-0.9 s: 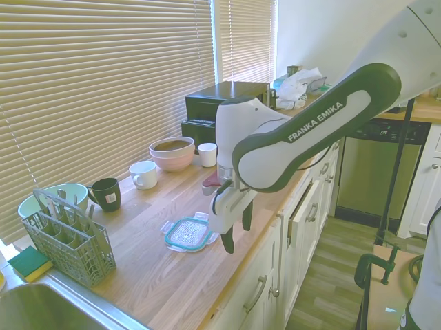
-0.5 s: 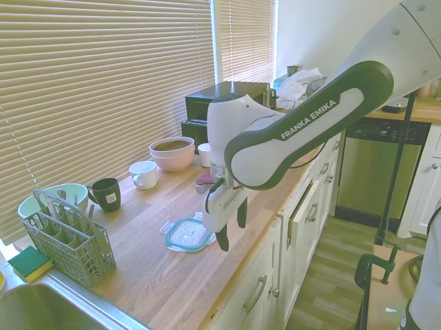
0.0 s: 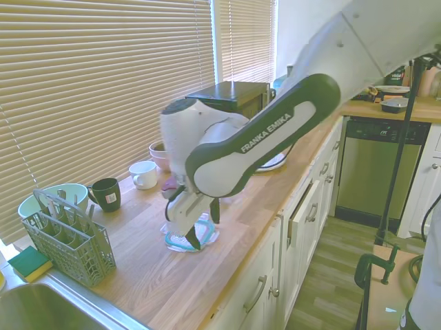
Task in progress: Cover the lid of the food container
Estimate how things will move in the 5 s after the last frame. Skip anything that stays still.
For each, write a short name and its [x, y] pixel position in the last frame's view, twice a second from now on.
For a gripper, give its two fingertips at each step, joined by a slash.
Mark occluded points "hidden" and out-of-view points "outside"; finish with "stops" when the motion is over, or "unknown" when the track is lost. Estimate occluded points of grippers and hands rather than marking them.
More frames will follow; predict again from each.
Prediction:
clear lid with teal rim: [189, 233] [189, 233] [189, 233] [189, 233] [190, 233] [192, 230] [195, 226] [198, 224] [196, 219] [195, 213] [199, 205]
robot gripper: [198, 249]/[216, 223] [177, 255]/[196, 227] [177, 255]/[195, 226] [179, 253]/[195, 225] [181, 252]/[196, 224] [183, 250]/[197, 223] [187, 243]/[193, 224] [189, 239]/[190, 234] [185, 226]/[186, 222] [187, 210]/[190, 207] [196, 194]/[199, 191]

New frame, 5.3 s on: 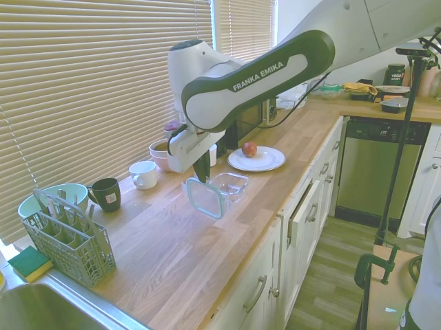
clear lid with teal rim: [205, 197] [207, 188] [209, 178] [213, 174] [218, 173] [222, 172] [226, 174] [228, 178] [227, 182] [226, 185] [223, 186]
robot gripper: [205, 184]/[207, 181] [207, 174]/[210, 171] [209, 164]/[212, 161] [214, 158]/[217, 156] [221, 156]/[224, 154] [229, 155]/[232, 154] [235, 158]/[238, 157] [240, 167]/[243, 166] [241, 173]/[244, 171] [240, 176]/[243, 174] [237, 175]/[244, 172]

